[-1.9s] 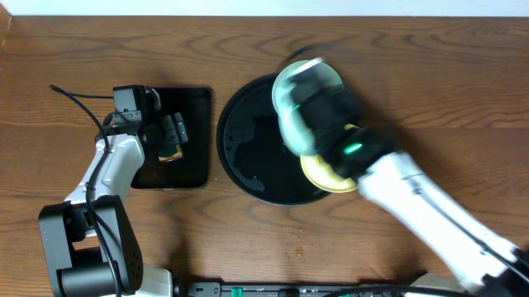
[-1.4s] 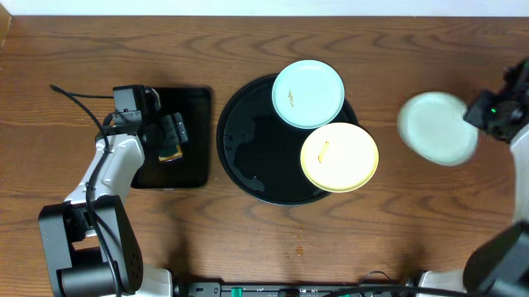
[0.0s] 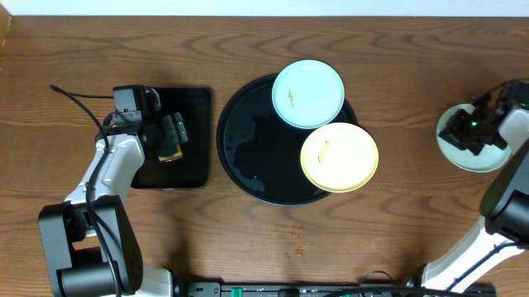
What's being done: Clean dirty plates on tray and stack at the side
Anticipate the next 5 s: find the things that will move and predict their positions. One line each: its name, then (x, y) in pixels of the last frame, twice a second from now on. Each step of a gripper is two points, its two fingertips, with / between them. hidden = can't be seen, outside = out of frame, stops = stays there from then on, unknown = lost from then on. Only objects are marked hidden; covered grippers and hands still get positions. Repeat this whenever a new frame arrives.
pale green plate: (474, 138) (433, 126) stops
yellow plate: (339, 158) (339, 158) (339, 158) (339, 158) (332, 159) (316, 164) (309, 167) stops
yellow and green sponge: (169, 148) (169, 148) (169, 148) (169, 148) (169, 148) (169, 148) (169, 148) (170, 148) (185, 147) stops
robot's left gripper: (151, 137)/(182, 129) (151, 137)/(182, 129) (151, 137)/(182, 129) (151, 137)/(182, 129) (151, 137)/(182, 129) (151, 137)/(182, 129) (151, 135)/(182, 126) (158, 148)/(181, 142) (173, 141)/(199, 143) (169, 141)/(195, 144) (172, 128)/(191, 130)
robot's right gripper: (437, 134)/(439, 135) (403, 130)/(410, 134) (388, 128)/(417, 137) (371, 159)/(389, 165) (371, 165)/(371, 165) (344, 163)/(344, 163) (344, 162)/(344, 162) (344, 160)/(344, 160) stops

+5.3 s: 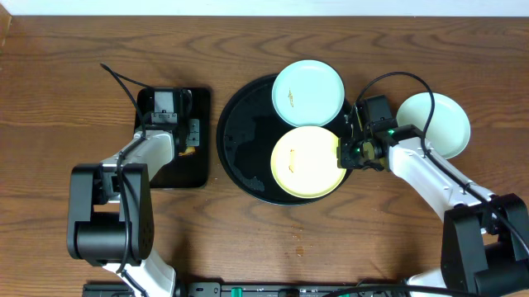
yellow and green sponge: (185, 144) (184, 146) (183, 150) (181, 151) (180, 150) (175, 145) (176, 146) (170, 119) (161, 90) (162, 95) (165, 96)
robot's left gripper: (181, 129)/(184, 129) (171, 136)/(191, 136) (177, 146)/(185, 146) (165, 154)/(197, 155) (180, 157)/(182, 158) (154, 146)/(185, 145) (172, 141)/(175, 141) (162, 108)/(164, 108) (154, 89)/(156, 89) (158, 101)/(160, 101) (161, 102)/(163, 102)

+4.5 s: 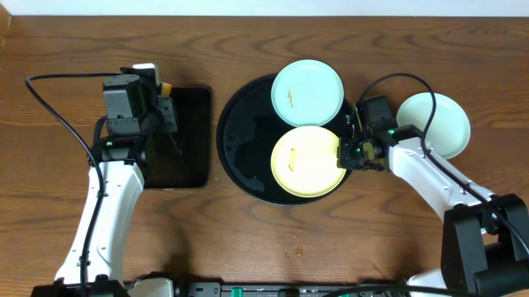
yellow and green sponge: (162, 95) (165, 96) (199, 97) (265, 132) (298, 158) (299, 157) (300, 157) (301, 156) (308, 147) (310, 128) (306, 136)
robot's left gripper: (158, 101)/(160, 101) (161, 102)/(163, 102) (190, 94)/(192, 94) (270, 134)/(272, 135) (294, 153)/(295, 154) (292, 155)/(294, 156) (291, 161)/(292, 162) (296, 155)/(297, 155) (306, 142)/(307, 143) (308, 120)/(310, 121) (303, 131)/(305, 132)

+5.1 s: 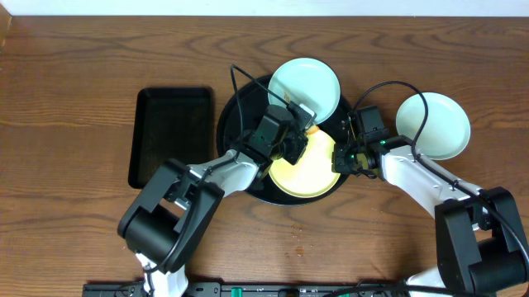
yellow plate: (304, 162) (304, 162) (304, 162) (304, 162) (304, 162) (305, 144) (299, 124) (291, 107) (292, 117) (334, 117) (442, 100)
yellow and green sponge: (305, 139) (302, 144) (295, 134) (283, 112) (202, 122) (171, 131) (172, 137) (175, 143) stops
robot's left gripper: (303, 132)/(304, 133) (300, 137)/(302, 138) (290, 153)/(292, 154) (279, 106)/(281, 107) (190, 129)/(192, 129) (166, 129)/(168, 129) (170, 136)/(172, 135) stops
robot's right gripper: (339, 161)/(339, 161) (339, 161)/(339, 161) (339, 161)/(339, 161) (327, 161)/(345, 162) (338, 162)/(338, 162) (342, 128)/(342, 128) (318, 106)/(318, 106) (313, 97)/(313, 97) (302, 103)/(302, 103) (369, 97)/(369, 97) (491, 122)/(491, 122)

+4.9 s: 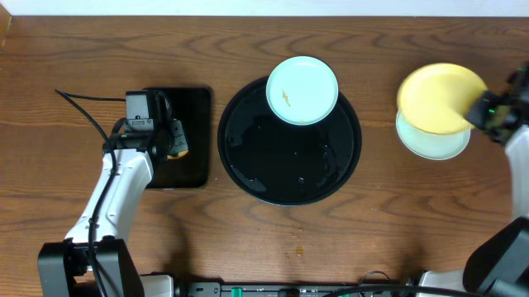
yellow plate: (442, 99) (438, 110) (435, 122) stops
light blue plate: (302, 91) (302, 91) (302, 91) (302, 91) (302, 91) (305, 102) (308, 128) (294, 146) stops
yellow and green sponge: (175, 143) (175, 143) (175, 143) (175, 143) (175, 143) (175, 143) (175, 143) (175, 142) (185, 140) (232, 142) (279, 144)
robot's left gripper: (171, 137)/(173, 136) (171, 137)/(173, 136) (170, 137)/(174, 136) (170, 137)/(173, 136) (170, 137)/(173, 136) (170, 137)/(173, 136) (170, 137)/(173, 136) (171, 137)/(173, 136) (176, 124)/(178, 124) (245, 124)/(247, 124) (278, 141)/(280, 142)
robot's right gripper: (484, 116)/(484, 116) (476, 138)/(476, 138) (443, 131)/(462, 145) (359, 63)/(385, 58) (323, 73)/(339, 67) (333, 81)/(333, 81) (343, 120)/(343, 120) (323, 138)/(334, 137) (328, 144)/(328, 144) stops

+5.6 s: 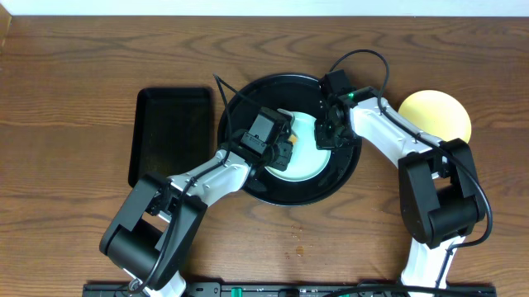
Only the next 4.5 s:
yellow and green sponge: (284, 147) (285, 147) (286, 143) (286, 137) (288, 127) (287, 125) (283, 130) (277, 139) (268, 125) (190, 123)
robot's left gripper: (282, 146)/(284, 146) (282, 143)/(284, 144) (284, 139)/(285, 139) (284, 130)/(285, 131) (286, 116)/(288, 117) (285, 108)/(287, 109) (277, 125)/(279, 125) (279, 144)/(281, 144) (267, 105)/(269, 105) (185, 124)/(187, 124)

